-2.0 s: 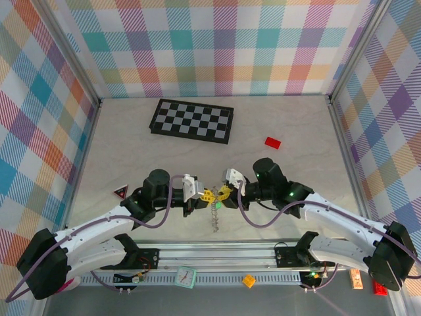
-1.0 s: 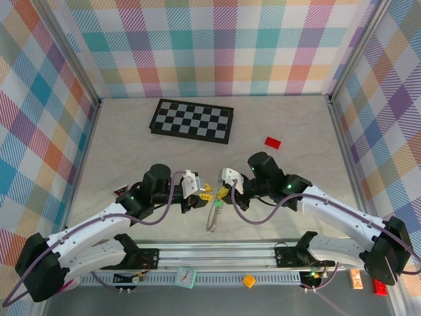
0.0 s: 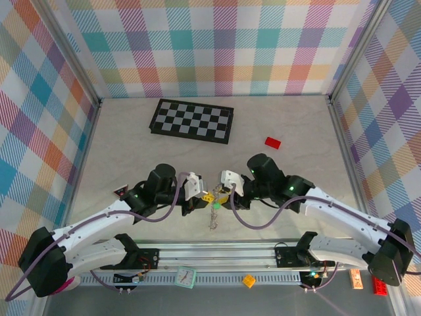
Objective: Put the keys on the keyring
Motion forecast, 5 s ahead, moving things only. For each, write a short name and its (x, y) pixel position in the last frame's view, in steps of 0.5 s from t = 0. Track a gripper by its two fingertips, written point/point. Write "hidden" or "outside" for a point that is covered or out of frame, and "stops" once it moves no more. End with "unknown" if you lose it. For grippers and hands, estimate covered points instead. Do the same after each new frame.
robot's right gripper: (219, 202)/(220, 193) (219, 207)/(221, 198) (216, 205)/(217, 199) (216, 202)/(216, 202) (221, 200)/(221, 200) (220, 200)/(220, 200) (216, 205)/(216, 205) (221, 206)/(222, 198) (219, 201)/(219, 196) (216, 201)/(216, 201) (217, 202)/(217, 202)

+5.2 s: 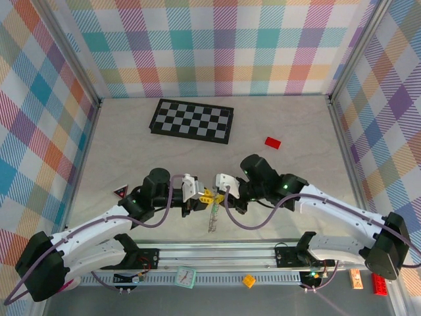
metal keyring plate with small rings: (214, 209) (214, 209) (212, 209) (210, 209) (210, 208) (212, 207) (218, 205) (215, 197) (197, 187) (201, 186) (212, 195)
robot's left gripper: (213, 198)/(214, 201) (213, 200)/(213, 200) (214, 199)/(214, 199) (214, 198)/(214, 198) (213, 197)/(213, 197) (213, 197)/(213, 197) (212, 194)/(213, 200) (193, 175)/(199, 183) (149, 161)/(159, 162) (150, 164)/(160, 164) (152, 164)/(162, 164)
robot's right gripper: (216, 201)/(216, 201) (217, 201)/(218, 195) (219, 210)/(221, 202) (212, 206)/(213, 201) (216, 203)/(216, 203) (218, 198)/(218, 198) (221, 193)/(221, 193) (220, 185)/(220, 185) (196, 166)/(196, 166) (227, 178)/(227, 178) (243, 199)/(243, 199)

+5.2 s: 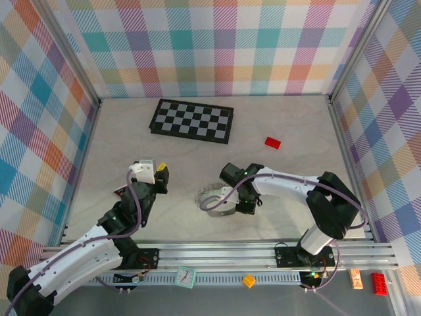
metal keyring plate with small rings: (216, 199) (219, 202) (220, 202) (219, 202) (216, 200) (211, 196) (208, 195) (205, 195) stops
key with green tag: hidden (248, 216) (247, 216) (247, 216) (243, 213) (236, 210) (233, 209) stops
robot's left gripper: (153, 163)/(163, 164) (156, 164)/(166, 165) (175, 163)/(185, 167) (178, 161)/(187, 164) (177, 161)/(186, 163) (174, 161)/(183, 163) stops
robot's right gripper: (245, 209)/(245, 207) (238, 211)/(241, 203) (244, 196)/(252, 195) (242, 205)/(247, 205) (241, 206)/(243, 206) (228, 197)/(230, 197) (229, 191)/(234, 190) (224, 195)/(228, 194) (226, 194)/(228, 194) (225, 197)/(229, 196) (224, 199)/(228, 197)

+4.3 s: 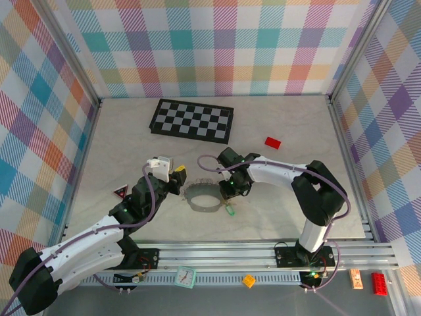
metal keyring plate with small rings: (204, 196) (204, 196) (204, 196) (204, 196) (203, 191) (201, 188) (203, 188) (212, 193) (213, 200) (217, 198) (216, 191)
key with green tag: (230, 209) (230, 209) (231, 209) (231, 209) (226, 201) (218, 194) (214, 192) (214, 189) hidden hidden hidden
robot's left gripper: (173, 163)/(183, 166) (173, 163)/(183, 166) (173, 163)/(183, 166) (174, 163)/(183, 166) (174, 164)/(183, 166) (179, 159)/(188, 164) (182, 154)/(187, 159) (198, 169)/(201, 174) (203, 184)/(204, 186) (203, 184)/(205, 188) (189, 172)/(194, 177)
robot's right gripper: (225, 197)/(228, 195) (224, 198)/(229, 196) (226, 199)/(228, 198) (227, 201)/(229, 200) (227, 194)/(227, 194) (220, 178)/(220, 178) (217, 180)/(217, 180) (213, 181)/(213, 181) (211, 186)/(211, 186) (212, 186)/(212, 186) (217, 175)/(217, 175)

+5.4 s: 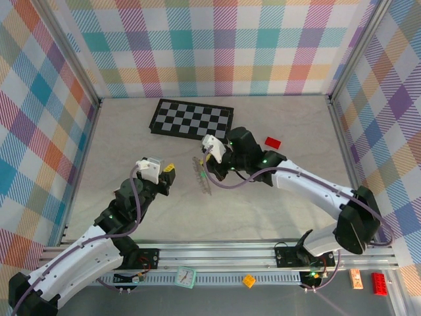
metal keyring plate with small rings: (202, 176) (207, 181) (214, 186) (218, 187) (219, 186) (221, 185) (222, 185) (222, 184) (223, 184) (225, 189) (227, 189)
key with green tag: (203, 174) hidden (230, 184) hidden hidden hidden hidden hidden hidden hidden (236, 186)
robot's left gripper: (164, 161)/(173, 164) (160, 163)/(170, 165) (161, 166)/(172, 168) (167, 172)/(177, 172) (146, 176)/(156, 172) (136, 178)/(146, 172) (136, 178)/(146, 172) (137, 178)/(147, 172) (137, 178)/(147, 172) (162, 164)/(173, 165) (191, 156)/(198, 160)
robot's right gripper: (201, 163)/(201, 163) (219, 165)/(219, 165) (235, 174)/(235, 173) (227, 171)/(232, 167) (204, 207)/(209, 201) (202, 206)/(207, 201) (208, 203)/(210, 200) (209, 200)/(211, 198) (210, 197)/(210, 197) (227, 198)/(227, 198) (239, 193)/(239, 193)

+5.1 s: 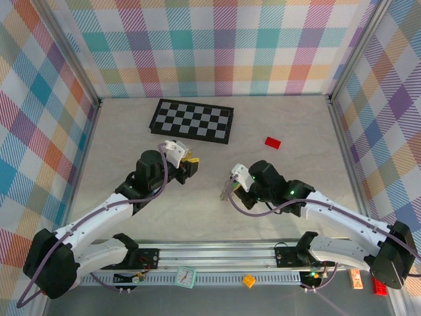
metal keyring plate with small rings: (228, 188) (214, 200) (214, 199) (213, 200) (215, 201) (214, 202) (211, 201) stops
key with green tag: (236, 186) (222, 203) (228, 200) (225, 201) (225, 201) hidden hidden hidden hidden hidden hidden
robot's left gripper: (192, 154)/(199, 160) (198, 162)/(203, 168) (206, 183)/(207, 190) (209, 190)/(209, 197) (209, 193)/(209, 196) (209, 196)/(209, 196) (209, 196)/(209, 196) (211, 192)/(212, 197) (210, 194)/(210, 194) (209, 189)/(209, 189) (206, 192)/(206, 192)
robot's right gripper: (236, 190)/(236, 190) (219, 188)/(219, 188) (214, 189)/(214, 188) (212, 194)/(212, 194) (211, 195)/(211, 195) (211, 197)/(211, 193) (213, 195)/(213, 195) (213, 197)/(213, 196) (215, 198)/(215, 190) (221, 197)/(221, 189) (216, 198)/(217, 192)

